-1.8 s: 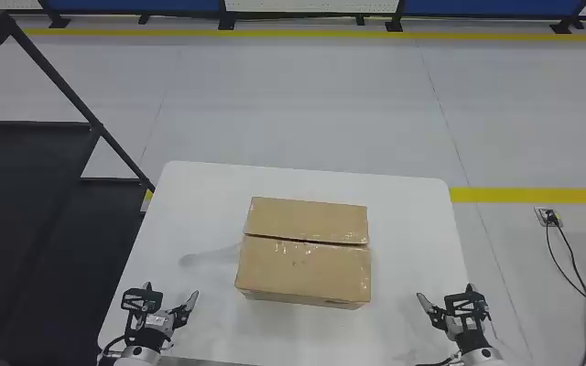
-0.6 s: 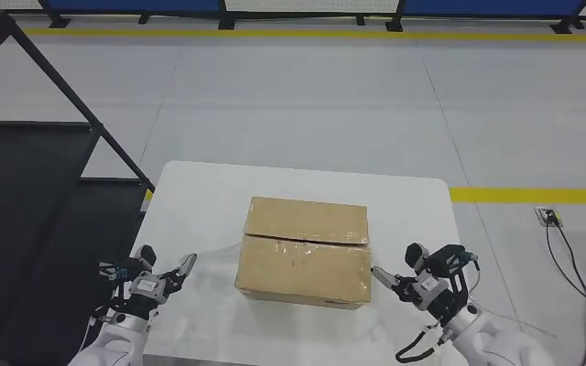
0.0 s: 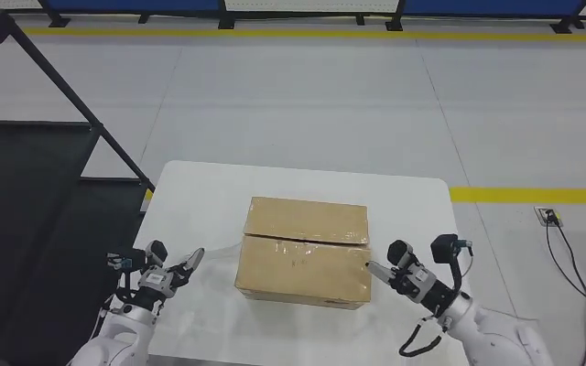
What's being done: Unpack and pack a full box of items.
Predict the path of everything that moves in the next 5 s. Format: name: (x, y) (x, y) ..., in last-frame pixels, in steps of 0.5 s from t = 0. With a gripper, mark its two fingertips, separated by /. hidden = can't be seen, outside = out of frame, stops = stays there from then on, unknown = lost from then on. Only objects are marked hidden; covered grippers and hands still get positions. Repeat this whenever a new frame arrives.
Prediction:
robot's left gripper: (156, 244)/(205, 251) (171, 238)/(209, 243) (170, 239)/(209, 243) (182, 240)/(219, 247) (200, 246)/(234, 270) (212, 265)/(243, 301) (216, 273)/(246, 310) stops
robot's right gripper: (366, 266)/(393, 245) (367, 252)/(377, 242) (370, 257)/(368, 246) (391, 277)/(373, 257) (377, 328)/(357, 290) (368, 355)/(352, 308) (395, 323)/(364, 291) (375, 298)/(356, 282) (355, 267)/(353, 268) (351, 262)/(351, 264) (352, 256)/(352, 260)

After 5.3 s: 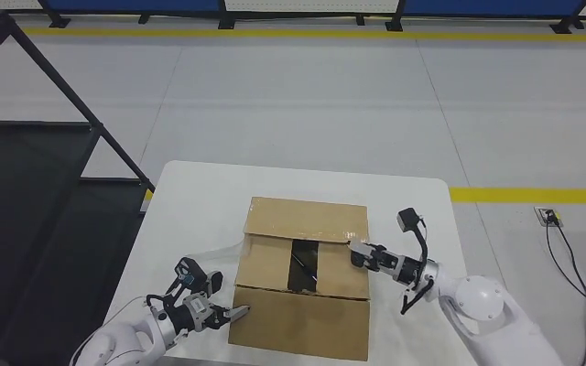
robot's left gripper: (218, 274)/(250, 310) (218, 274)/(250, 311) (218, 275)/(250, 311) (220, 275)/(252, 312) (219, 276)/(252, 313) (222, 278)/(254, 317) (218, 275)/(251, 312) (188, 261)/(226, 281) (199, 262)/(241, 280) (208, 263)/(249, 283) (211, 264)/(252, 286)
robot's right gripper: (349, 242)/(354, 252) (360, 204)/(363, 218) (364, 201)/(361, 211) (348, 187)/(348, 203) (342, 160)/(348, 182) (334, 161)/(346, 185) (335, 161)/(348, 185) (323, 169)/(331, 186) (303, 195)/(318, 209) (282, 221)/(302, 232) (271, 227)/(291, 237)

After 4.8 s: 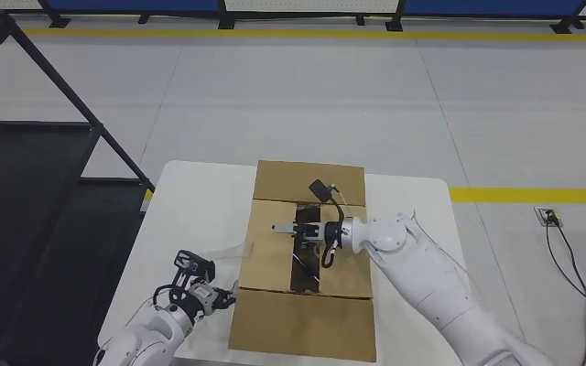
robot's left gripper: (210, 264)/(251, 285) (204, 262)/(245, 282) (195, 258)/(235, 283) (209, 262)/(245, 300) (219, 253)/(260, 286) (199, 247)/(242, 273) (174, 252)/(216, 271) (163, 258)/(204, 272) (155, 261)/(195, 271) (160, 265)/(201, 272) (157, 257)/(199, 263)
robot's right gripper: (274, 226)/(295, 236) (273, 219)/(289, 233) (271, 210)/(281, 226) (262, 201)/(267, 215) (251, 202)/(253, 211) (253, 216)/(252, 218) (279, 207)/(272, 208) (284, 208)/(279, 210) (256, 213)/(263, 216) (274, 209)/(273, 212) (284, 207)/(282, 209)

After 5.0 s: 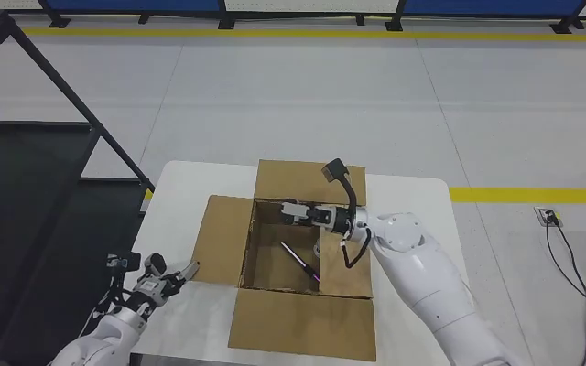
robot's left gripper: (157, 257)/(199, 263) (149, 230)/(195, 251) (233, 229)/(272, 258) (270, 238)/(307, 262) (299, 258)/(333, 270) (321, 266)/(352, 269) (333, 255)/(365, 268) (359, 250)/(393, 275) (382, 256)/(418, 284) (387, 265)/(426, 290) (392, 255)/(430, 280)
robot's right gripper: (284, 207)/(282, 209) (301, 218)/(295, 209) (358, 234)/(348, 212) (381, 238)/(370, 220) (400, 238)/(385, 217) (428, 241)/(410, 219) (436, 242)/(415, 219) (482, 243)/(452, 217) (503, 252)/(471, 224) (508, 248)/(477, 224) (505, 243)/(477, 219)

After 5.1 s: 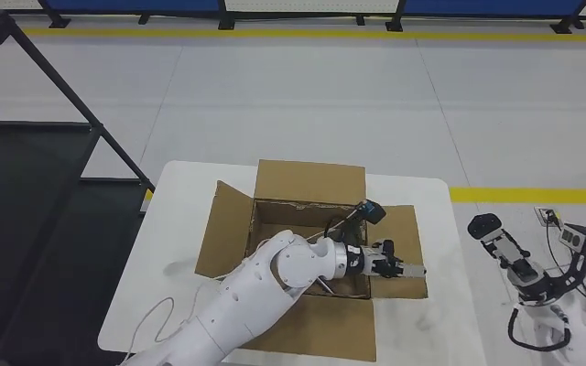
small clear bottle with white cap: hidden hidden hidden (340, 257) (340, 257) (339, 257) (337, 253) (357, 239) (395, 231) (416, 241) (438, 251)
robot's left gripper: (390, 249)/(428, 273) (326, 221)/(358, 242) (268, 224)/(292, 244) (255, 220)/(275, 232) (231, 215)/(242, 223) stops
robot's right gripper: (502, 240)/(477, 216) (436, 225)/(439, 204) (394, 230)/(406, 207) (340, 264)/(366, 223) (318, 275)/(346, 230) (321, 273)/(347, 237) (331, 257)/(339, 247) (344, 241)/(352, 232) (407, 232)/(420, 225) (418, 247)/(431, 243) (440, 246)/(453, 245)

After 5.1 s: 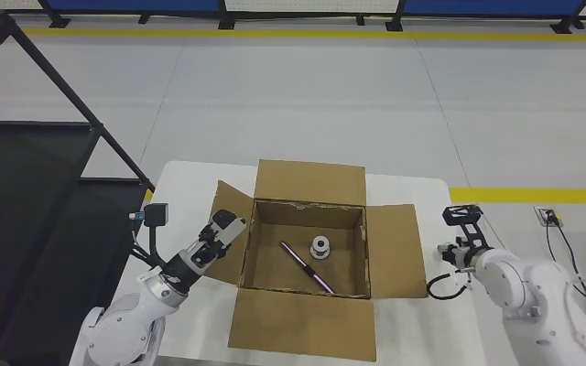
white spool of solder wire: (320, 247) (320, 247) (320, 247) (320, 247) (320, 247) (320, 247) (318, 246) (332, 242) (379, 251) (417, 275) (435, 287)
robot's left gripper: (231, 215)/(242, 223) (231, 215)/(242, 223) (231, 215)/(242, 223) (226, 216)/(242, 225) (205, 214)/(211, 220) stops
robot's right gripper: (441, 247)/(454, 246) (431, 252)/(453, 249) (432, 236)/(478, 232) (365, 237)/(415, 205) (301, 270)/(332, 228) (300, 261)/(334, 228) (309, 252)/(327, 236) (317, 242)/(326, 234) (384, 246)/(398, 239) (402, 280)/(415, 275) (433, 287)/(448, 287)

